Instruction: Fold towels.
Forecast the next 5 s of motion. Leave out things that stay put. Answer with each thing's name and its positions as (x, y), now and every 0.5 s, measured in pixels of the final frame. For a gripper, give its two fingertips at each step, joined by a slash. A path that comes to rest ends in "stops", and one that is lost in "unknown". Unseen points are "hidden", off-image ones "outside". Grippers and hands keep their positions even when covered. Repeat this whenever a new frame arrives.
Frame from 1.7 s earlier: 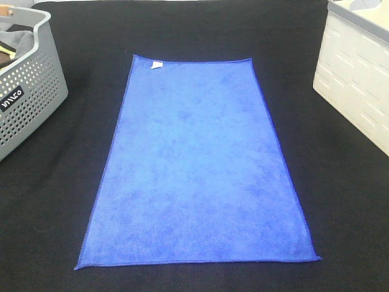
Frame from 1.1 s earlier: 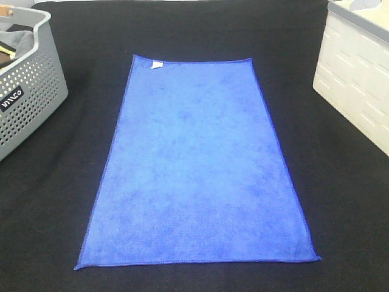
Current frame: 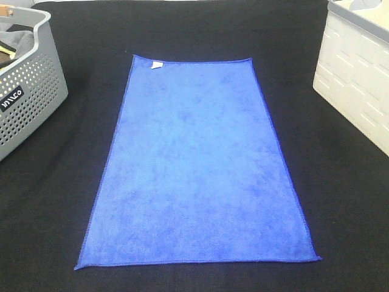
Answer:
left gripper: outside outside outside outside outside outside (62, 197)/(35, 220) (92, 207)/(67, 225) (114, 207)/(89, 224) (111, 211)/(94, 224) (103, 218)/(95, 224)
right gripper: outside outside outside outside outside outside (320, 197)/(367, 208) (295, 204)/(337, 217) (275, 207)/(311, 219) (273, 213)/(297, 222) (279, 223)/(288, 228)

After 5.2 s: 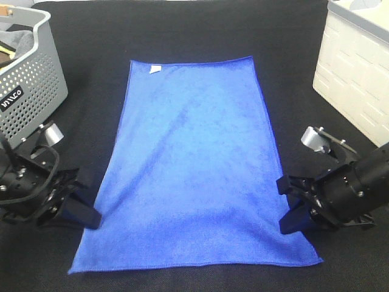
blue towel: (194, 167) (189, 190) (187, 179) (187, 147) (189, 127) (189, 123) stops
left gripper: (99, 220)/(96, 224) (73, 260)/(70, 264) (71, 222)/(68, 226) (100, 138)/(97, 141) (128, 82)/(126, 85) (136, 75)/(133, 78) (140, 76)/(135, 80) (144, 79)/(119, 88) (129, 108)/(104, 121) (118, 130)/(91, 142) (125, 134)/(99, 145)
right gripper: (281, 226)/(284, 230) (296, 254)/(300, 258) (289, 202)/(292, 206) (264, 122)/(267, 125) (254, 82)/(257, 84) (252, 81)/(255, 83) (249, 88)/(256, 90) (243, 103)/(273, 109) (252, 112)/(283, 118) (263, 129)/(296, 134) (257, 133)/(288, 139)

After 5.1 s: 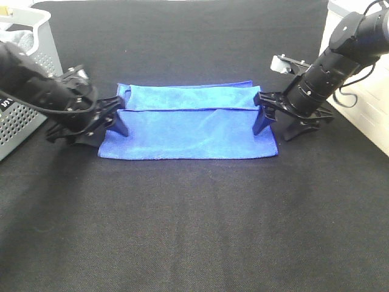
blue towel: (188, 122) (191, 122) (188, 140) (183, 167) (180, 144) (180, 142) (181, 141) (181, 141) (181, 141) (181, 140) (178, 136)
left gripper: (127, 134)/(100, 145) (127, 145)/(121, 147) (111, 158)/(108, 160) (88, 192)/(84, 194) (90, 139)/(86, 141) (106, 131)/(88, 139) (122, 123)/(89, 136) (117, 129)/(80, 141) (117, 133)/(87, 145) (110, 140)/(101, 144) (123, 119)/(119, 121)
right gripper: (255, 133)/(286, 139) (259, 141)/(265, 142) (269, 149)/(273, 149) (282, 184)/(286, 184) (270, 135)/(274, 136) (258, 131)/(275, 137) (246, 127)/(277, 138) (258, 123)/(293, 129) stops

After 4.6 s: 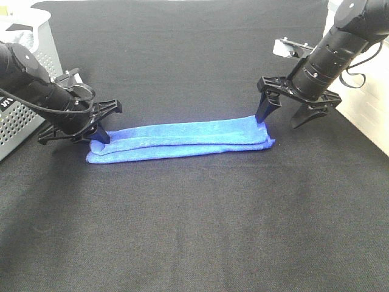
blue towel: (181, 140) (178, 135) (174, 130) (188, 132) (199, 134) stops
left gripper: (109, 141)/(105, 143) (127, 113)/(122, 115) (145, 86)/(140, 87) (201, 87)/(183, 97) (232, 79)/(203, 94) (181, 38)/(151, 48) (168, 41)/(138, 50) (156, 44)/(126, 53) (135, 34)/(101, 38) outside outside
right gripper: (258, 122)/(293, 127) (257, 121)/(292, 127) (255, 120)/(291, 127) (256, 123)/(292, 131) (246, 115)/(280, 127) (208, 76)/(237, 102) (206, 96)/(235, 119) (204, 115)/(232, 135) (237, 92)/(274, 106) outside outside

